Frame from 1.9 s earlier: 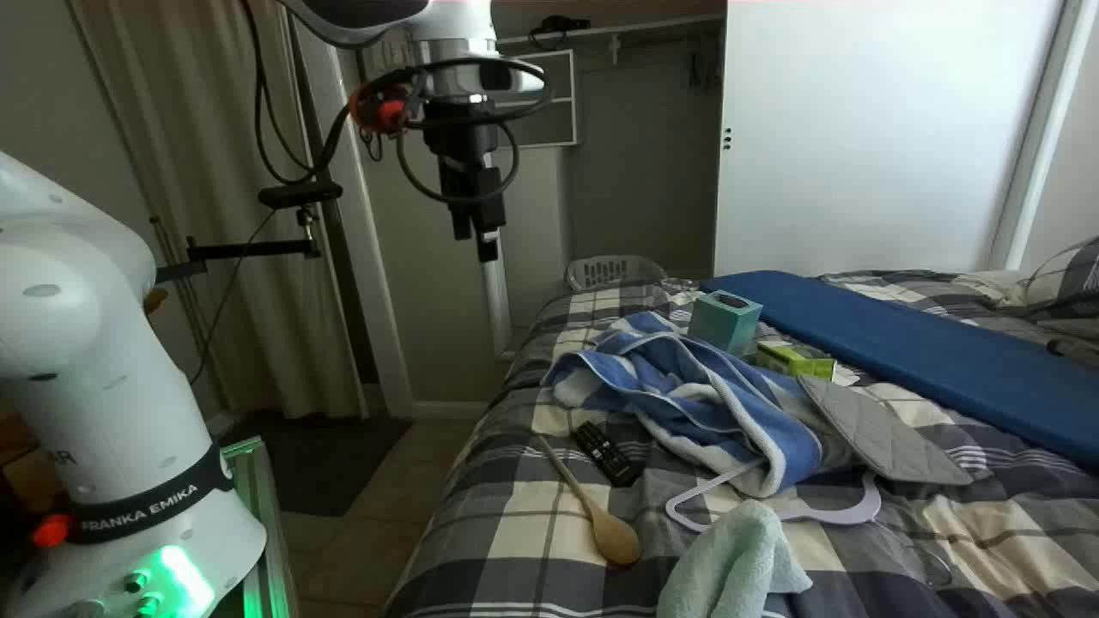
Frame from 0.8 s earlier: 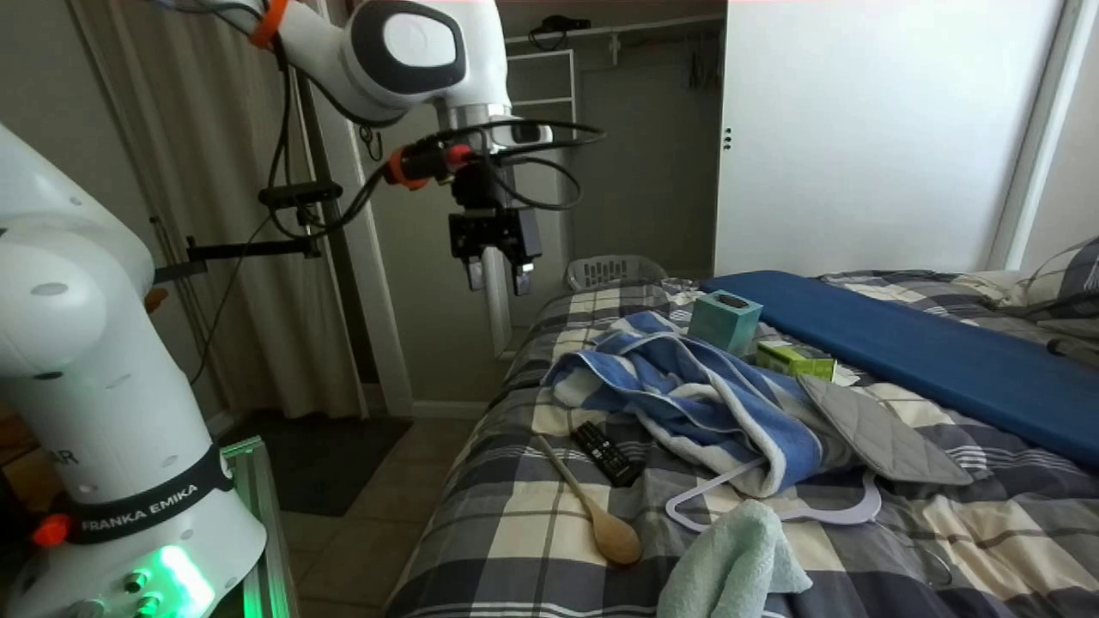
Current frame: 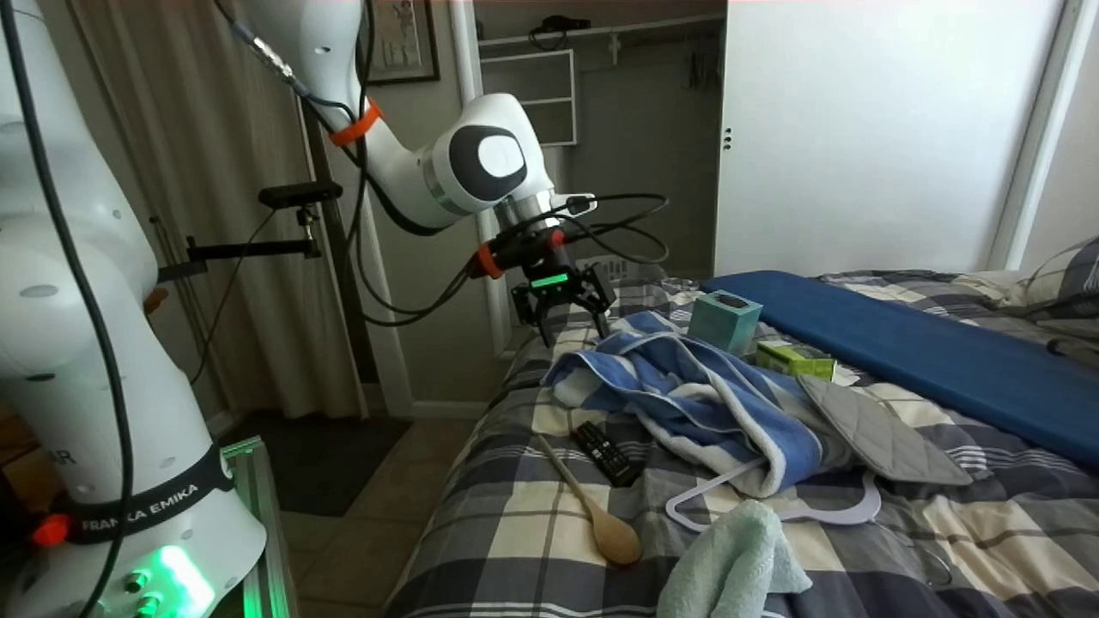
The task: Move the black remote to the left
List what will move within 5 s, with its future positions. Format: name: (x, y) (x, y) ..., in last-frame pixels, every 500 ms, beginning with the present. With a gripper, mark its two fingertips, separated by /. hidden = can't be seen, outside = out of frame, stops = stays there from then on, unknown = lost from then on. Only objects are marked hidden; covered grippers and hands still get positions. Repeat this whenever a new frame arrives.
black remote: (606, 453) (606, 453) (606, 453) (606, 453) (606, 453) (606, 453) (606, 453) (607, 453) (608, 453) (595, 411) (580, 357)
gripper: (604, 336)/(555, 345) (599, 350)/(548, 360) (610, 379)/(560, 391) (610, 399)/(562, 412) (608, 405)/(559, 418) (610, 419)/(563, 434) (617, 433)/(573, 451) (620, 443)/(587, 458) (616, 446)/(595, 456) (605, 419)/(584, 429) (589, 351)/(569, 360)

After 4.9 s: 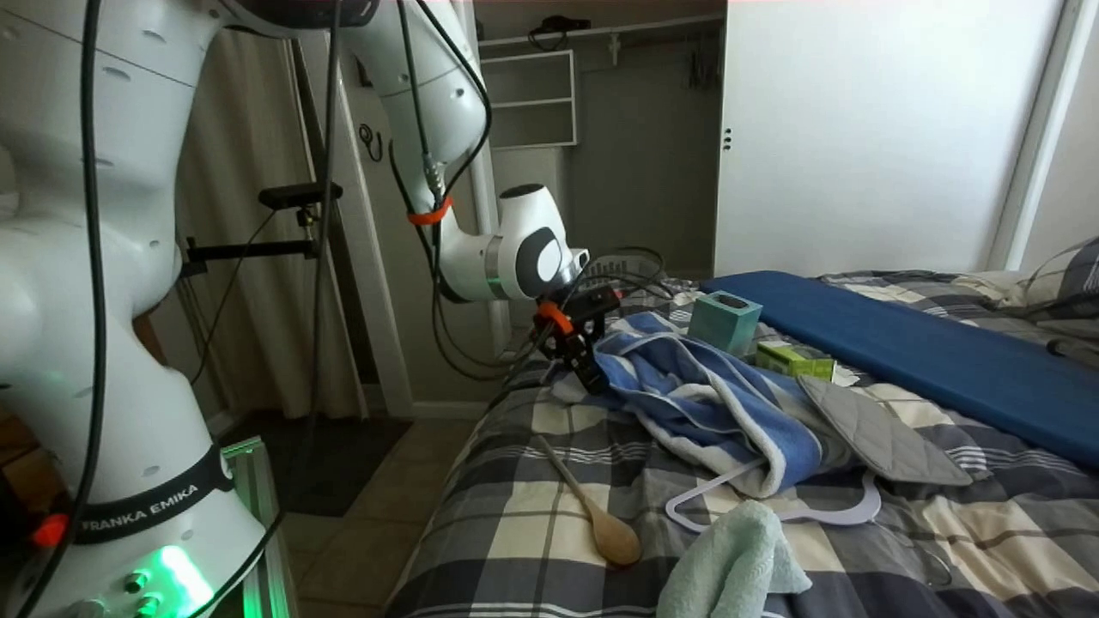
black remote: (580, 360) (574, 331) (568, 304) (563, 278) (554, 280) (558, 299) (564, 321) (567, 332) (569, 341) stops
gripper: (591, 361)/(570, 370) (576, 302)/(556, 310) (577, 303)/(557, 311) (570, 275)/(552, 283) (552, 270)/(535, 275) (566, 295)/(550, 297) (572, 317)/(556, 317) (576, 330)/(558, 328) (589, 314)/(556, 313) (611, 284)/(578, 288) (617, 306)/(581, 309)

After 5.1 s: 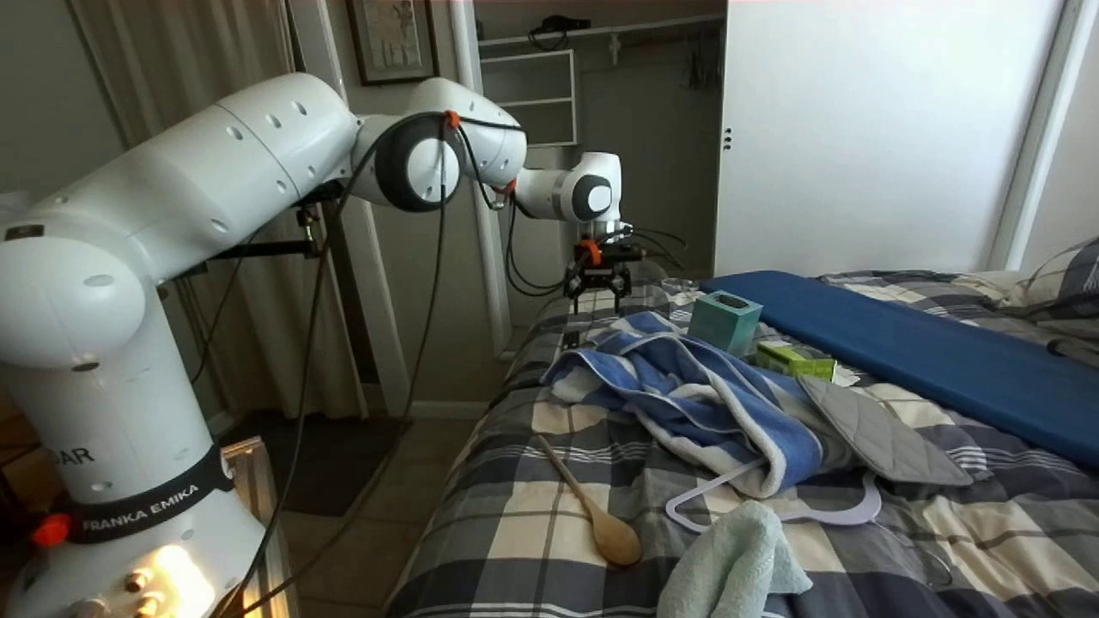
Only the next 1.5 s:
gripper: (616, 312)/(579, 314) (613, 329)/(573, 325) (589, 340)/(550, 333) (561, 344)/(525, 334)

